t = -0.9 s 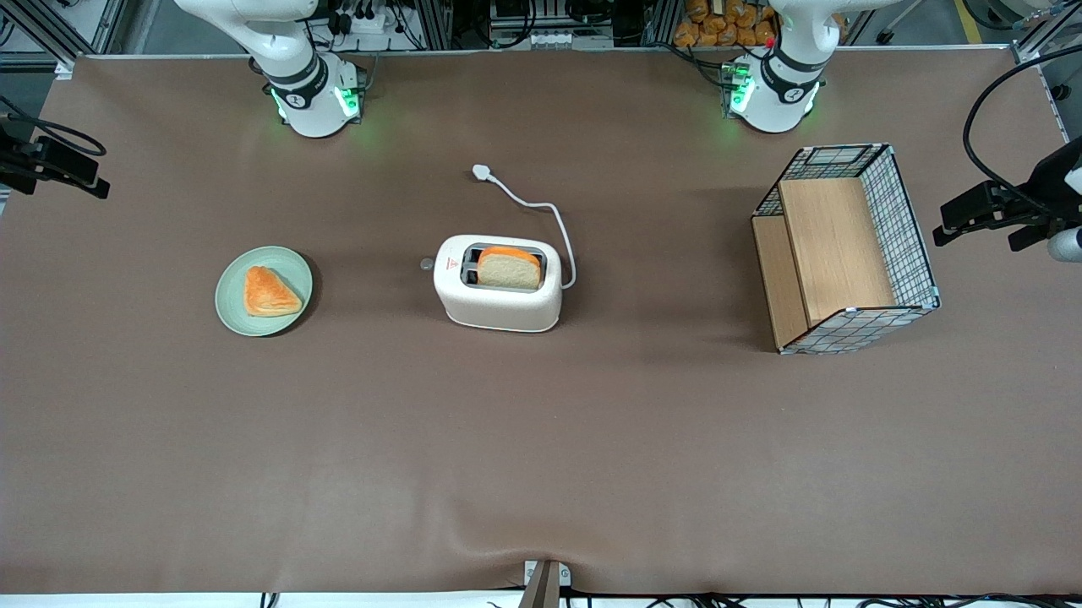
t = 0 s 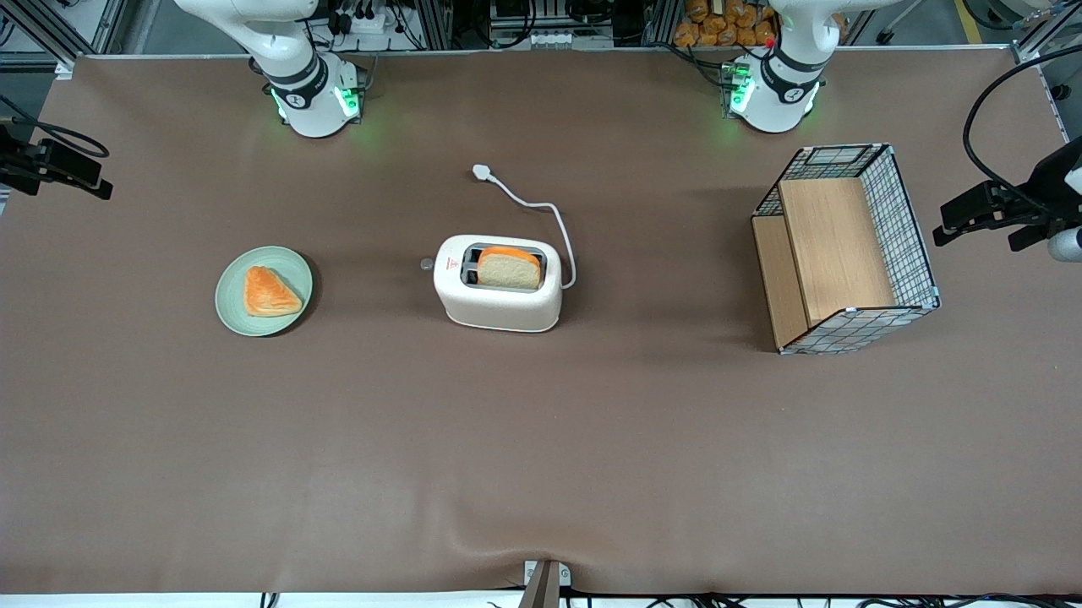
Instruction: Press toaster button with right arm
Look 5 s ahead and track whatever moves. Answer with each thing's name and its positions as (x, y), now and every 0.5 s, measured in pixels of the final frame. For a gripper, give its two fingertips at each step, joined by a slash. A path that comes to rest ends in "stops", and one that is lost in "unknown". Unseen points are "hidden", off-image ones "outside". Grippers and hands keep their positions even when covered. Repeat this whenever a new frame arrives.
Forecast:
gripper: (42, 190)/(109, 193) (126, 201)/(178, 198) (238, 180)/(276, 170) (297, 213)/(329, 209) (366, 224)/(379, 221) (406, 242)/(406, 242) (414, 254)/(414, 254) (420, 254)/(421, 254) (428, 258)/(428, 258) (430, 263)/(430, 263) (431, 267)/(432, 267)

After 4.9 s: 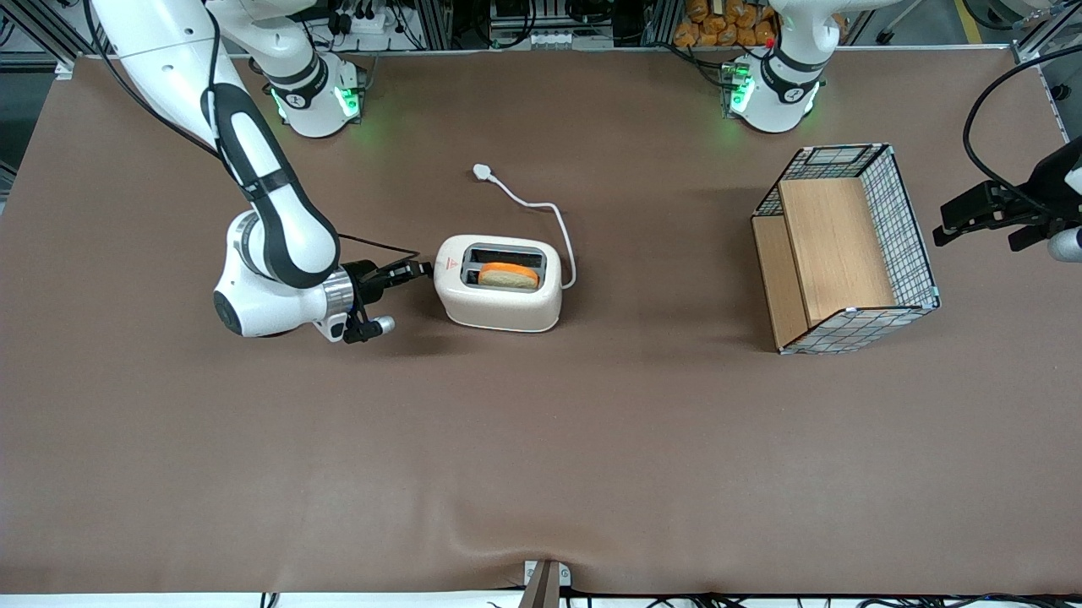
gripper: (431, 267)/(431, 267) (430, 270)/(430, 270) (429, 271)/(429, 271) (432, 272)/(432, 272) (430, 284)/(430, 284) (389, 300)/(410, 292) (280, 317)/(317, 306) (168, 287)/(219, 283) (74, 234)/(134, 233) (50, 215)/(112, 219) (43, 207)/(108, 211)

